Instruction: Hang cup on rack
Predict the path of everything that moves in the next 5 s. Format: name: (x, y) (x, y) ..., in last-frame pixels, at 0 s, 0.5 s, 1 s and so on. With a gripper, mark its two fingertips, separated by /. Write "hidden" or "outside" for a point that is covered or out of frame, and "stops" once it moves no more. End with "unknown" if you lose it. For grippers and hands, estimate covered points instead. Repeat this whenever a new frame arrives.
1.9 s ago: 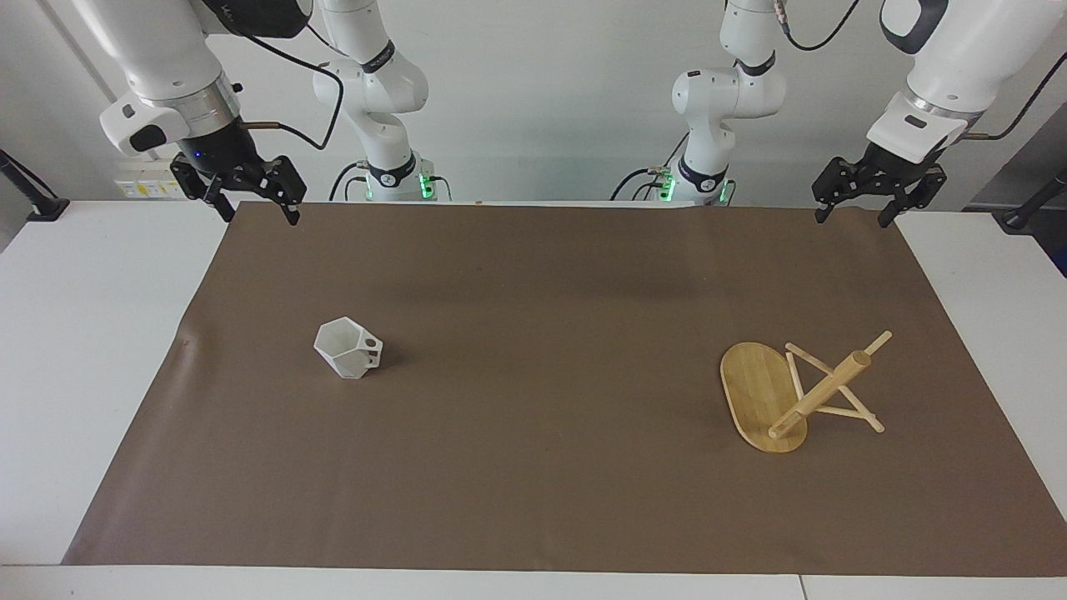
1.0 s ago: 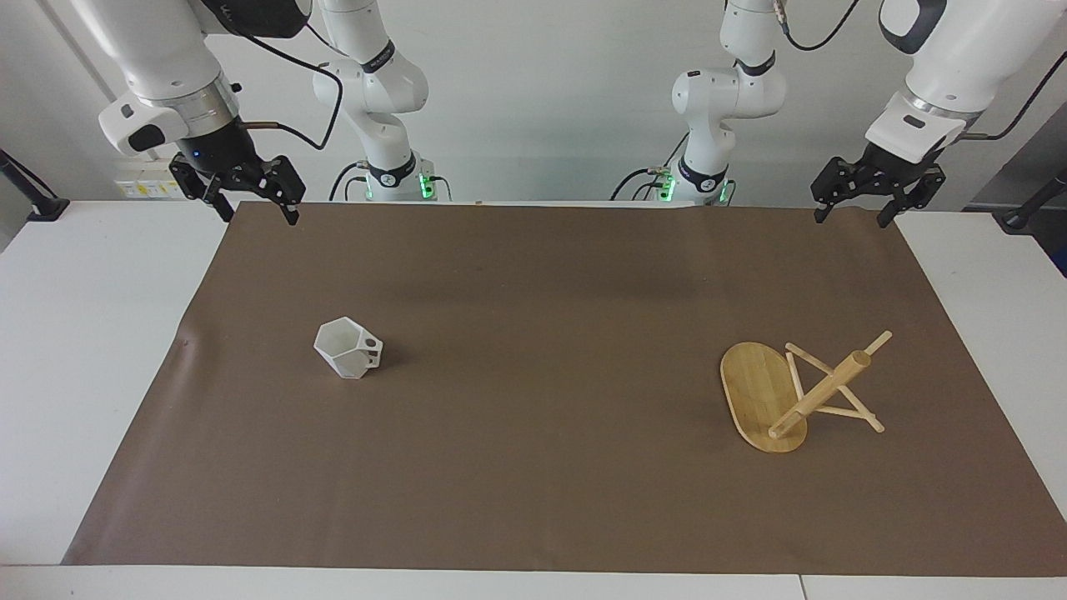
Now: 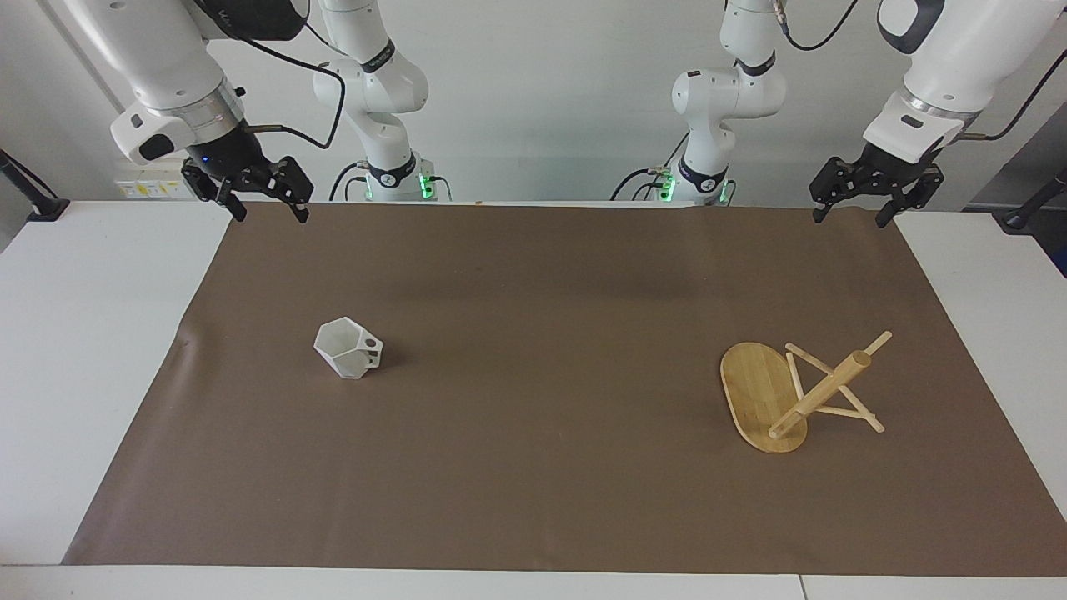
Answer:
robot's right gripper: (244, 217)/(302, 218) (237, 227)/(296, 228) (227, 245)/(286, 245) (249, 284)/(303, 284) (271, 322)/(322, 321) (288, 340)/(335, 337) (291, 339)/(338, 338) (293, 338)/(338, 340) (296, 339)/(340, 341) (301, 340)/(337, 343) (317, 344)/(325, 345)

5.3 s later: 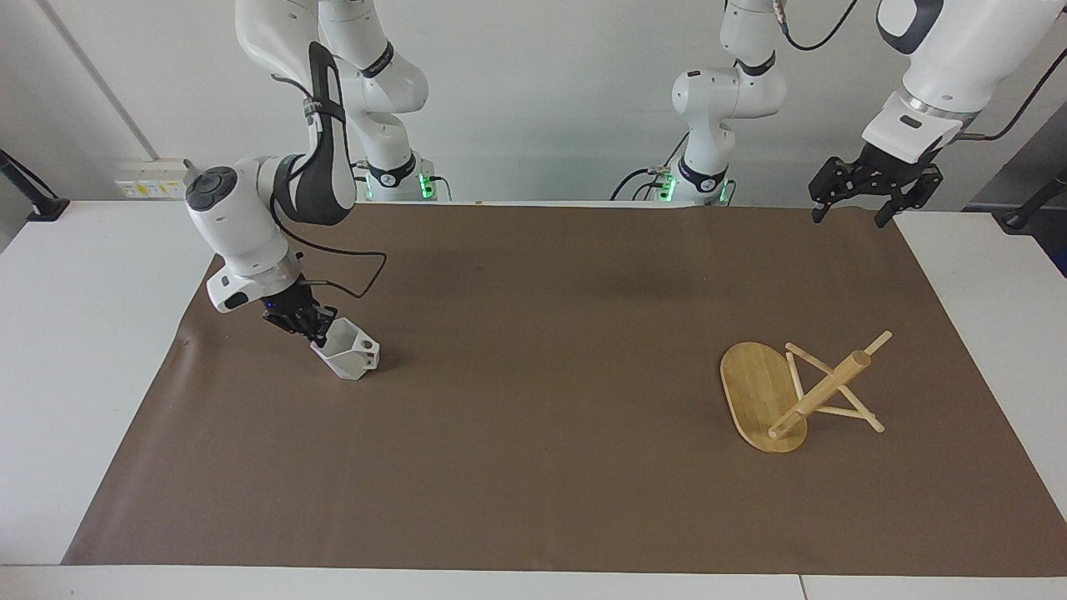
white hexagonal cup: (345, 348) (345, 352) (402, 332) (492, 293) (562, 253) (601, 231) (636, 218) (649, 209) (660, 201) stops
robot's left gripper: (819, 218)/(878, 222) (819, 218)/(877, 222) (820, 216)/(878, 220) (818, 214)/(867, 203) (793, 203)/(821, 177) (765, 200)/(774, 166) (763, 213)/(748, 176) (781, 226)/(753, 184) (769, 246)/(737, 203) (712, 236)/(689, 196) (695, 236)/(674, 197)
robot's right gripper: (319, 344)/(323, 344) (319, 346)/(321, 346) (366, 327)/(368, 327) (471, 295)/(473, 294) (532, 256)/(534, 255) (563, 238)/(565, 237) (600, 226)/(602, 224) (613, 218)/(614, 217) (623, 210)/(625, 209) stops

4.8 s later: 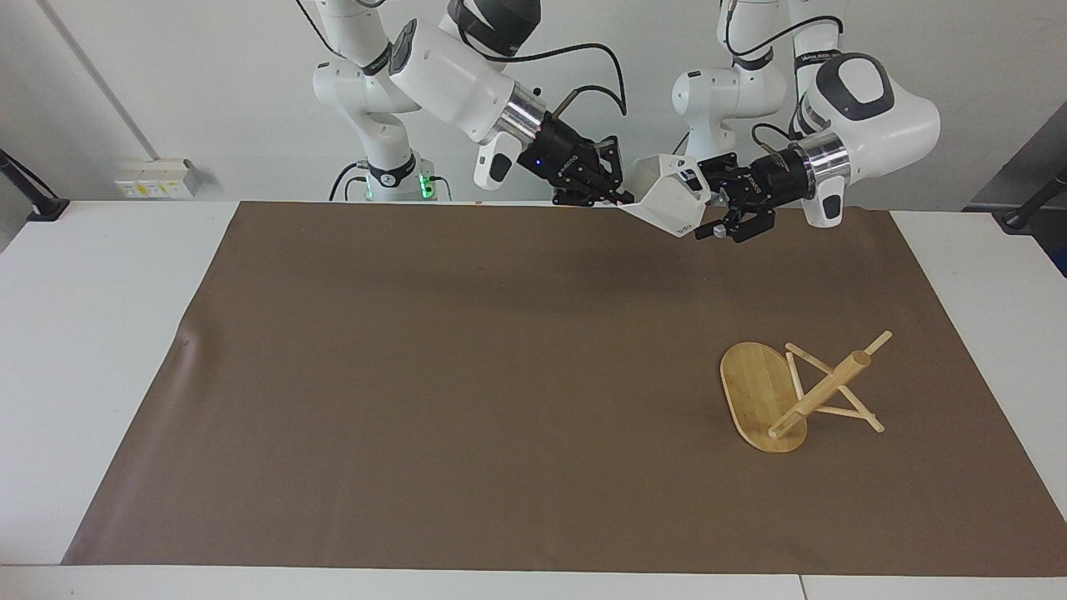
white hexagonal cup: (665, 195) (665, 195) (665, 195) (665, 195) (665, 195) (672, 200) (677, 209) (690, 233) (715, 278) (716, 301) (726, 326)
robot's left gripper: (697, 233)/(677, 194) (696, 242)/(670, 203) (697, 242)/(671, 203) (683, 237)/(660, 201) (676, 234)/(657, 204) (685, 239)/(664, 209) (692, 247)/(670, 214) (707, 265)/(685, 232) (739, 295)/(708, 264) (736, 311)/(701, 285) (748, 331)/(710, 310)
robot's right gripper: (629, 205)/(631, 204) (629, 205)/(631, 204) (629, 206)/(631, 204) (629, 206)/(631, 204) (628, 207)/(630, 206) (626, 209)/(635, 202) (615, 216)/(636, 200) (560, 257)/(590, 240) (404, 300)/(454, 294) (309, 292)/(366, 292) (281, 271)/(340, 270)

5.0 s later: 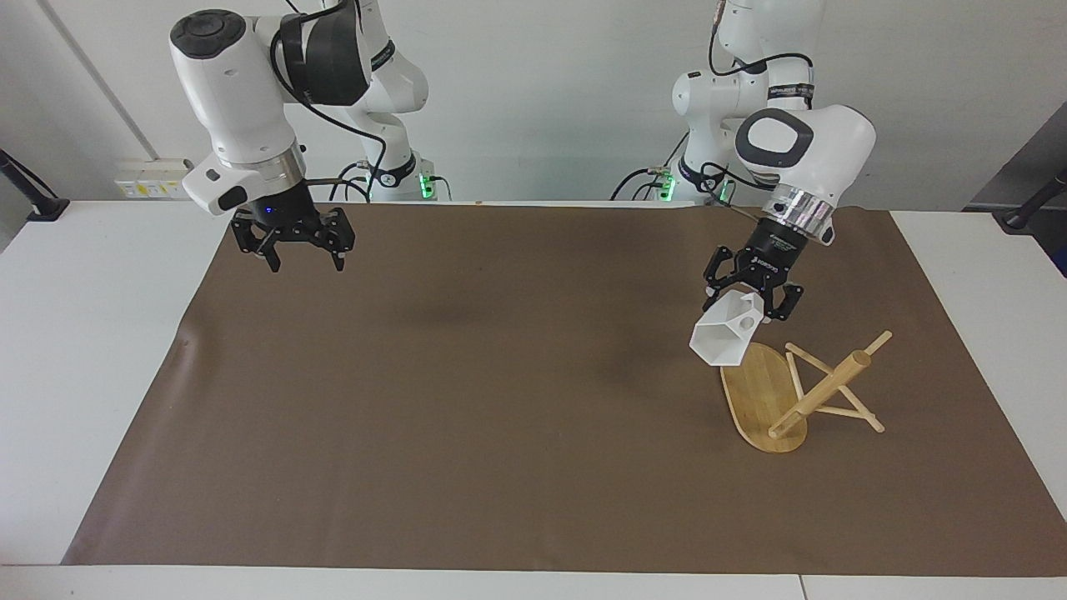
white hexagonal cup: (727, 328) (732, 337) (743, 345) (754, 355) (762, 360) (771, 365) (782, 368) (788, 371) (790, 372) (790, 372) (795, 385)
robot's left gripper: (747, 333)/(709, 312) (750, 341)/(711, 322) (760, 348)/(721, 330) (770, 358)/(729, 341) (778, 362)/(737, 346) (786, 367)/(745, 351) (795, 369)/(754, 354) (798, 371)/(757, 356) (804, 372)/(763, 357) (804, 372)/(763, 357) (814, 370)/(761, 352)
robot's right gripper: (279, 268)/(338, 267) (272, 240)/(333, 239) (256, 231)/(318, 231) stops

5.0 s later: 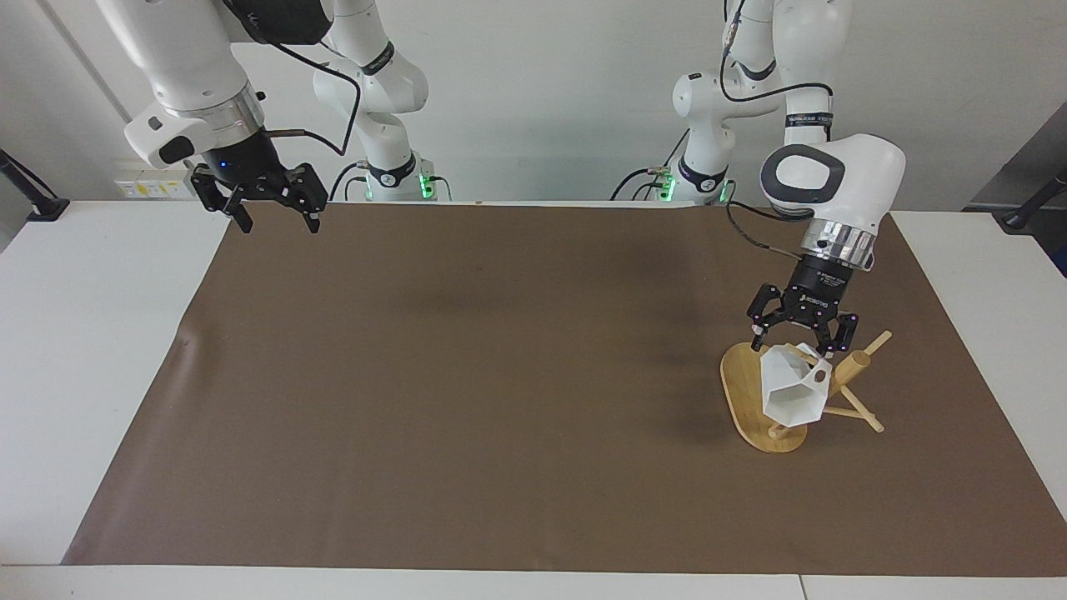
robot's left gripper: (814, 370)/(761, 352) (818, 371)/(764, 352) (812, 369)/(758, 347) (807, 347)/(755, 320) (801, 319)/(757, 288) (817, 307)/(784, 273) (827, 293)/(809, 261) (843, 280)/(836, 251) (843, 268)/(858, 242) (841, 243)/(886, 229) (808, 222)/(865, 219)

